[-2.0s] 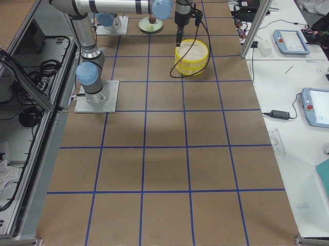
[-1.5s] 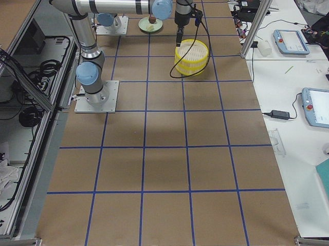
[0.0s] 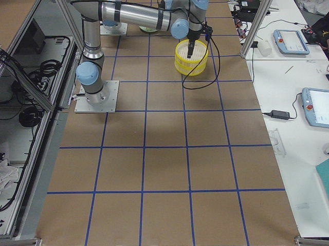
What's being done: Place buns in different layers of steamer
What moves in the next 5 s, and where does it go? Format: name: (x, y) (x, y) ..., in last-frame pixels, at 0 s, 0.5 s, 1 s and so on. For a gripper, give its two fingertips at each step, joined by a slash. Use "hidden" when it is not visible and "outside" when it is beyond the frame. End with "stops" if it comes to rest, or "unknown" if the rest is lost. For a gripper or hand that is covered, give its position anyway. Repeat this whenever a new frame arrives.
yellow upper steamer layer: (191, 53) (191, 53) (191, 53) (192, 54) (192, 54) (193, 55) (192, 67) (191, 71) stops
robot's left gripper: (155, 18)/(155, 23) (153, 20)/(153, 25) (151, 22)/(152, 27) (151, 23)/(151, 27) (151, 25)/(151, 27) (157, 18)/(157, 18) (170, 10)/(170, 11) (181, 19)/(181, 20) (186, 32)/(186, 32) (191, 42)/(191, 42) (192, 49)/(193, 49)
robot's right gripper: (190, 47)/(189, 58) (191, 52)/(190, 62) (191, 59)/(190, 66) (191, 63)/(190, 65) (191, 61)/(191, 62) (192, 62)/(192, 63) (194, 77)/(194, 78) (193, 83)/(194, 84) stops

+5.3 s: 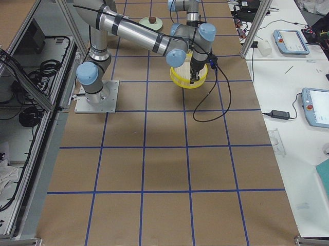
yellow upper steamer layer: (189, 73) (191, 69) (193, 64) (194, 57) (195, 52) (193, 53) stops
robot's left gripper: (190, 49)/(193, 50) (189, 37)/(192, 40) (183, 14)/(183, 20) outside/(172, 5) (161, 3)/(159, 8) (155, 5)/(154, 10) (155, 11)/(154, 16) (155, 15)/(155, 19) (154, 17)/(154, 20) (154, 18)/(154, 19) (156, 14)/(156, 14)
robot's right gripper: (191, 82)/(191, 83) (192, 81)/(192, 82) (194, 69)/(194, 70) (195, 62)/(195, 63) (194, 62)/(194, 63) (192, 63)/(192, 64) stops

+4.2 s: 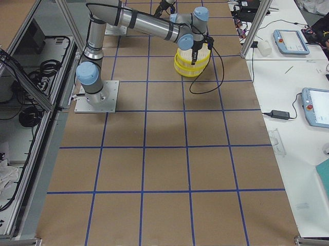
brown bun: hidden hidden (158, 8) (159, 7) (161, 6) hidden hidden hidden hidden hidden (190, 35)
robot's left gripper: (154, 17)/(154, 20) (154, 17)/(154, 18) (158, 10)/(158, 10) (162, 5)/(162, 6) (163, 4)/(163, 5) (163, 5)/(163, 5) (163, 5)/(163, 5) (167, 8)/(167, 8) (176, 17)/(176, 17) (184, 24)/(184, 24) (190, 34)/(191, 34)
robot's right gripper: (193, 64)/(193, 65) (193, 65)/(193, 66) (192, 65)/(192, 66) (192, 64)/(192, 65) (191, 63)/(191, 63) (191, 63)/(191, 64) (193, 51)/(193, 59) (187, 40)/(186, 51) (185, 40)/(183, 50) stops

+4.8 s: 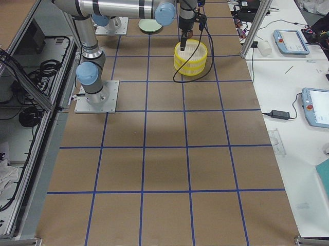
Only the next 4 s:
brown bun: (189, 34) (191, 38) (193, 42) (194, 45) stops
robot's left gripper: (189, 31)/(189, 31) (192, 39)/(193, 39) (191, 39)/(195, 39) (189, 30)/(193, 31) (181, 12)/(182, 18) outside/(173, 3) outside outside/(165, 0) outside/(165, 0)

